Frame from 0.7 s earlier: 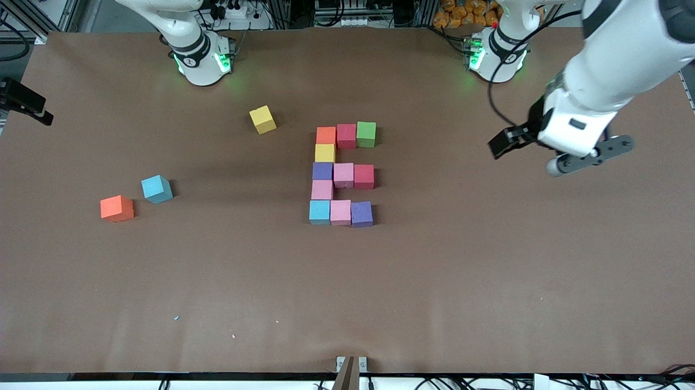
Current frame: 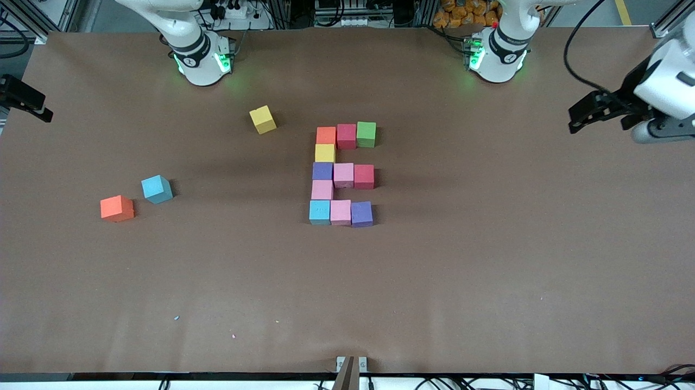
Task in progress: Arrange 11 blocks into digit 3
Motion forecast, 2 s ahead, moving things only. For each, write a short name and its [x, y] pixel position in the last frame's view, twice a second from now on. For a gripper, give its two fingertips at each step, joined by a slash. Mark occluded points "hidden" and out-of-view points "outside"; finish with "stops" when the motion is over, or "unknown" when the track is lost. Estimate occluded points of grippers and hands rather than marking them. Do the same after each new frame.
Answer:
robot's left gripper: [570, 131]/[617, 127] [596, 121]/[647, 122] [597, 121]/[648, 123] stops

